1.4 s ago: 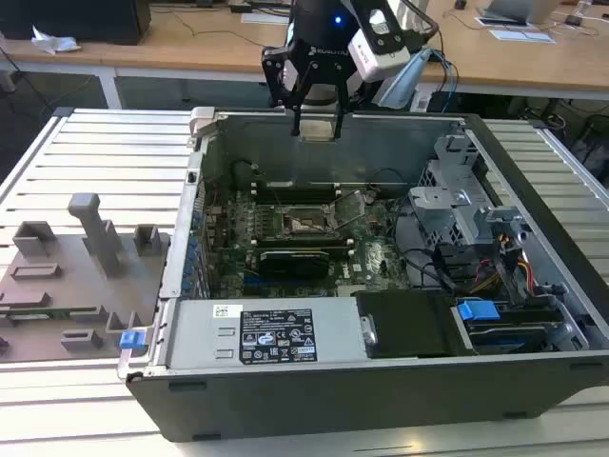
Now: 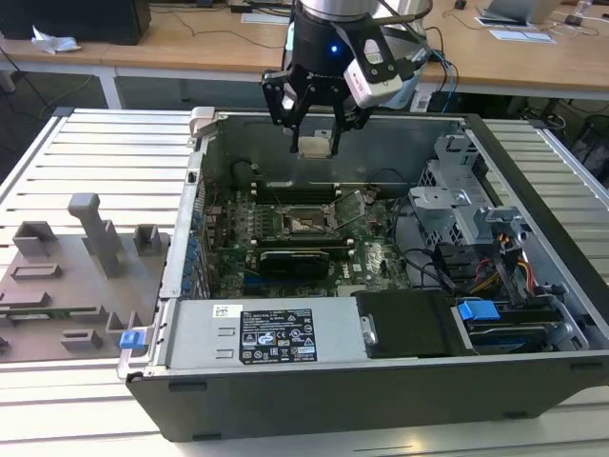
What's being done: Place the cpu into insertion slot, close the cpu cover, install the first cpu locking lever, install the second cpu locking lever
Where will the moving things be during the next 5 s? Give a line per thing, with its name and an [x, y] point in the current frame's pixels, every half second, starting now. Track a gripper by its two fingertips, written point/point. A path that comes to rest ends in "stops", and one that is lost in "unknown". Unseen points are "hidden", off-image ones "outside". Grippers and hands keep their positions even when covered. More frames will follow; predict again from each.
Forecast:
silver square CPU chip: [314, 148] [316, 155] [318, 163] [320, 171] [323, 179] [321, 184] [319, 189] [318, 193] [316, 198] stops
gripper: [330, 153]/[297, 151] [332, 162]/[300, 161] [335, 170]/[304, 169] [339, 174]/[307, 173] [338, 183]/[307, 182] [336, 193]/[306, 192] [333, 199]/[304, 198] [330, 202]/[301, 202] stops

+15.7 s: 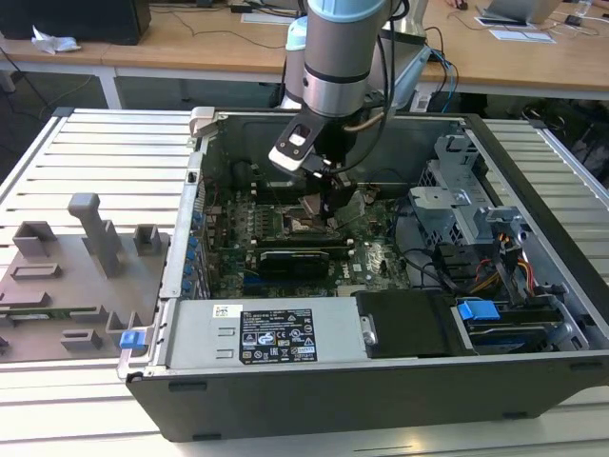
gripper: [325, 217]/[314, 198] [325, 217]/[315, 198] [324, 218]/[315, 198] [324, 218]/[316, 198] [323, 218]/[316, 198] [323, 218]/[317, 198] [322, 219]/[318, 199] [322, 220]/[319, 200] [322, 221]/[319, 201] [318, 224]/[316, 204] [312, 223]/[310, 204]

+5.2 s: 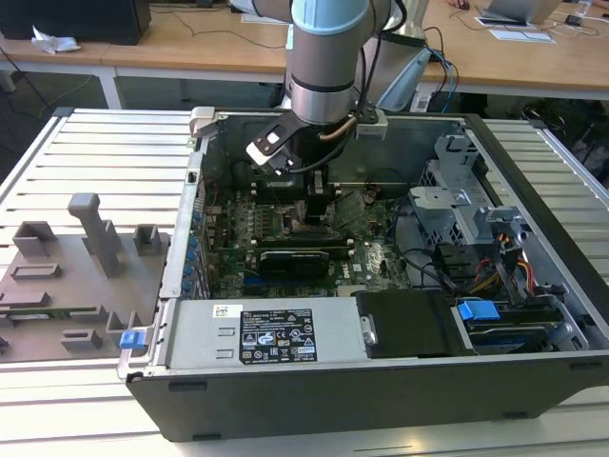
gripper: [311, 225]/[309, 205] [309, 229]/[307, 209] [309, 231]/[307, 211] [308, 232]/[307, 213] [308, 233]/[307, 213] [309, 233]/[307, 212] [309, 230]/[307, 208] [309, 223]/[308, 202] [310, 206]/[309, 199] [311, 188]/[311, 188] [312, 181]/[312, 181]

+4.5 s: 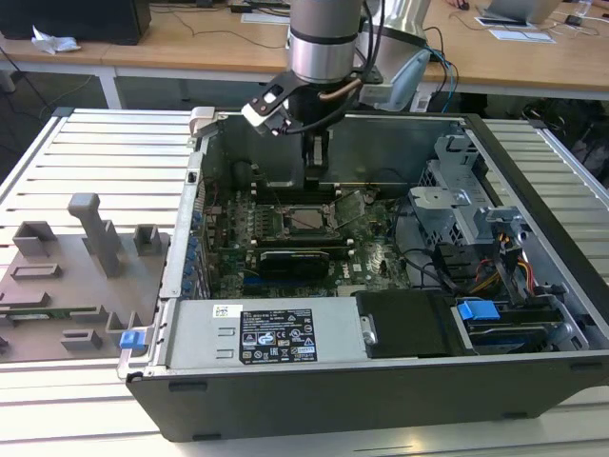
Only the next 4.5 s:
gripper: [311, 188]/[311, 188] [312, 181]/[312, 181] [312, 173]/[312, 172] [313, 172]/[312, 172] [313, 172]/[313, 172] [320, 172]/[320, 172] [339, 173]/[339, 172] [349, 173]/[349, 172] [359, 173]/[359, 172] [367, 173]/[367, 172]

